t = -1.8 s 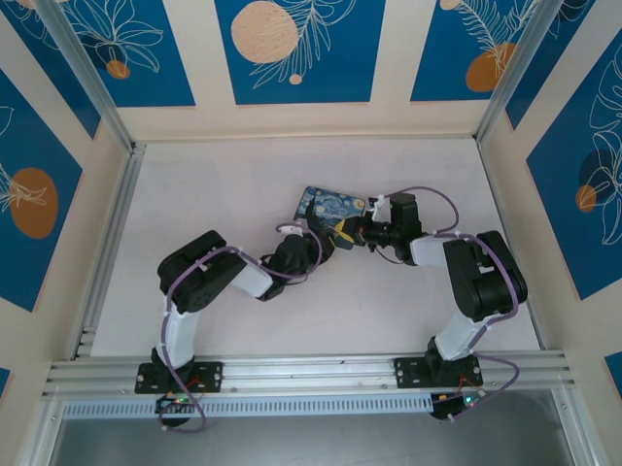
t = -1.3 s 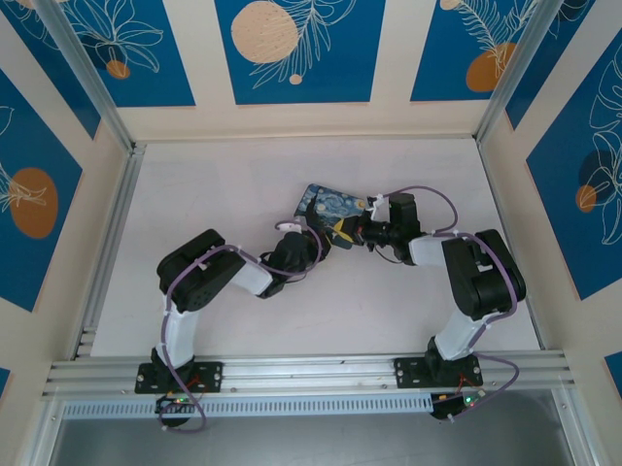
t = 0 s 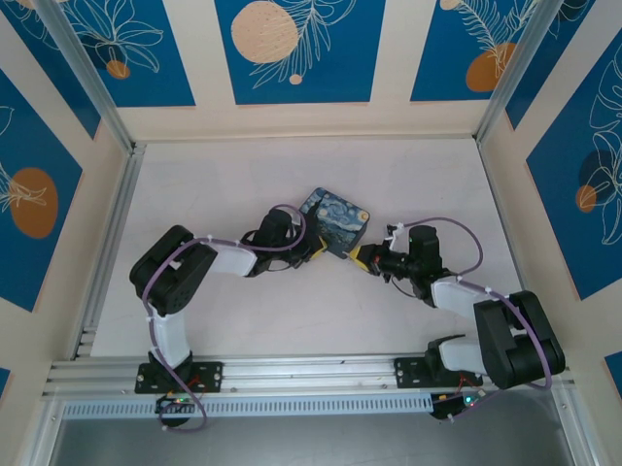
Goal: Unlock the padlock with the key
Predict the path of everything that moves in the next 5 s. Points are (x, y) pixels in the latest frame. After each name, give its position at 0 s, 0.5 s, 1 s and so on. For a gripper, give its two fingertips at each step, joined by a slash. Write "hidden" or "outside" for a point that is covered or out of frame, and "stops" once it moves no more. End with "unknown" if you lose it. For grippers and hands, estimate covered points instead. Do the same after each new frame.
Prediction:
robot's left gripper: (323, 248)/(324, 247) (326, 247)/(326, 246) (326, 242)/(327, 242) (326, 241)/(327, 240) (332, 230)/(332, 229) stops
robot's right gripper: (352, 254)/(352, 254) (346, 256)/(346, 257) (345, 252)/(345, 252) (349, 242)/(349, 243) (351, 242)/(351, 243) (351, 241)/(351, 242) (347, 238)/(347, 239) (346, 236)/(346, 237) stops

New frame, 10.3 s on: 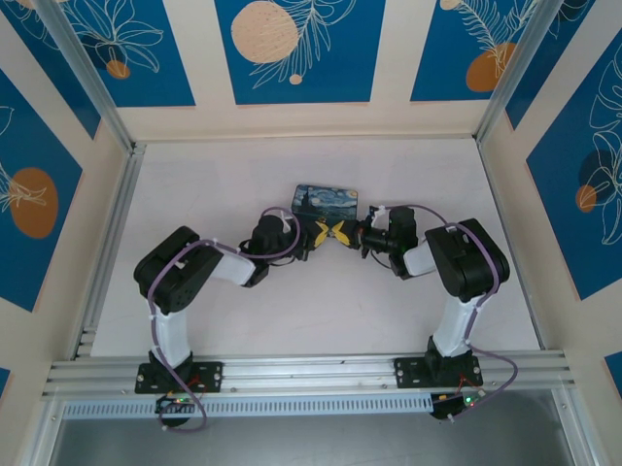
Starry Night tin box: (324, 212) (326, 215) (329, 218) (331, 220) (332, 222) (331, 222) (330, 221) (328, 218) (329, 216) (329, 213) (326, 208)
robot's left gripper: (328, 231)/(328, 231) (327, 234)/(327, 234) (329, 240)/(329, 240) (331, 246)/(331, 246) (331, 247)/(331, 247) (330, 249)/(330, 249) (328, 246)/(328, 246) (326, 243)/(326, 243) (329, 241)/(329, 241) (322, 248)/(328, 236) (292, 238)/(308, 220)
robot's right gripper: (333, 228)/(333, 229) (330, 225)/(334, 238) (341, 234)/(352, 248) (334, 249)/(344, 246) (335, 251)/(344, 247) (333, 253)/(340, 249) (331, 250)/(339, 245) (335, 245)/(337, 244) (334, 249)/(349, 242) (342, 250)/(359, 249) (335, 238)/(350, 242)

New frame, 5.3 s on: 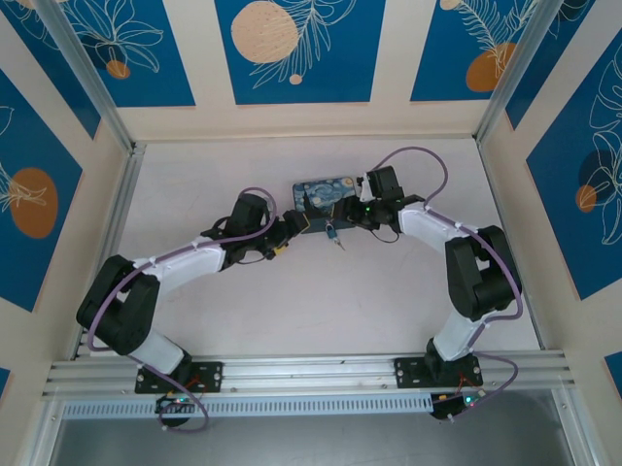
robot's left gripper: (287, 243)/(306, 225) (288, 241)/(308, 225) (296, 246)/(316, 233) (314, 243)/(329, 240) (321, 237)/(336, 237) (328, 231)/(341, 232) (331, 228)/(339, 227) (333, 228)/(335, 227) stops
robot's right gripper: (335, 214)/(350, 218) (331, 231)/(345, 235) (333, 222)/(344, 228) (338, 190)/(344, 194) (338, 192)/(342, 196) (338, 192)/(341, 195) (337, 192)/(341, 195) (337, 191)/(341, 195) (341, 198)/(348, 203) (335, 235)/(351, 237) (337, 241)/(350, 239)

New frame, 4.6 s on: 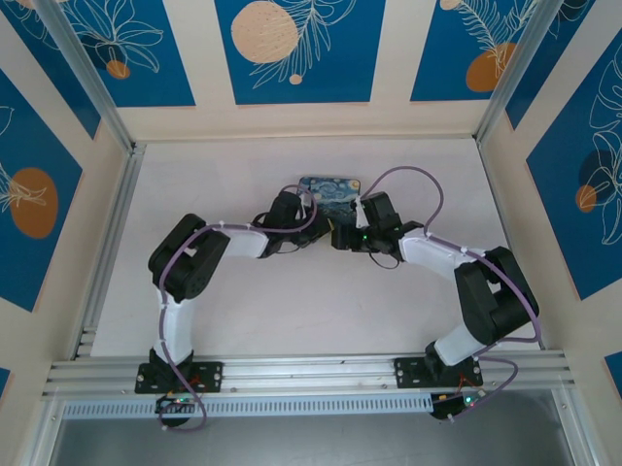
Starry Night tin box: (328, 203) (335, 203) (336, 203) (336, 203) (336, 203) (336, 204) (339, 210) (342, 217) (327, 207) stops
robot's left gripper: (330, 229)/(331, 229) (334, 231)/(335, 230) (334, 231)/(335, 230) (334, 230)/(335, 229) (334, 231)/(334, 230) (334, 231)/(335, 230) (332, 238)/(333, 237) (332, 250)/(337, 247) (318, 259)/(337, 249) (299, 242)/(321, 229) (288, 223)/(310, 210)
robot's right gripper: (335, 238)/(351, 239) (335, 241)/(348, 238) (334, 238)/(343, 234) (336, 237)/(343, 234) (339, 237)/(341, 236) (335, 239)/(342, 238) (344, 233)/(357, 236) (341, 244)/(353, 252) (348, 211)/(358, 220) (342, 217)/(352, 222) (331, 229)/(342, 232)

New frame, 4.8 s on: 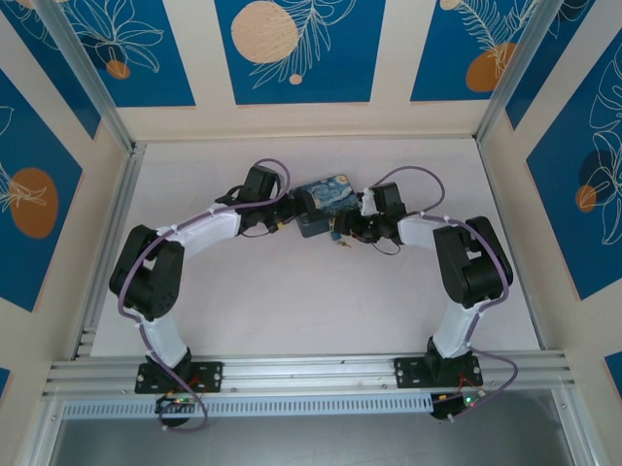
small blue padlock: (334, 233) (334, 235) (333, 236) (334, 236) (336, 236) (340, 235) (343, 233) (346, 230) (349, 224) (350, 228) (350, 232)
robot's left gripper: (290, 220)/(312, 207) (288, 226)/(310, 212) (287, 223)/(309, 209) (285, 217)/(308, 204) (277, 218)/(303, 211) (280, 216)/(307, 212) (281, 216)/(309, 212) (284, 215)/(311, 211) stops
robot's right gripper: (334, 227)/(345, 231) (330, 232)/(340, 235) (330, 234)/(335, 235) (334, 234)/(336, 234) (339, 235)/(341, 236) (341, 236)/(342, 236) (344, 232)/(345, 233) (348, 227)/(349, 228) (351, 222)/(352, 223) (355, 212)/(356, 213) (361, 211)/(362, 212)

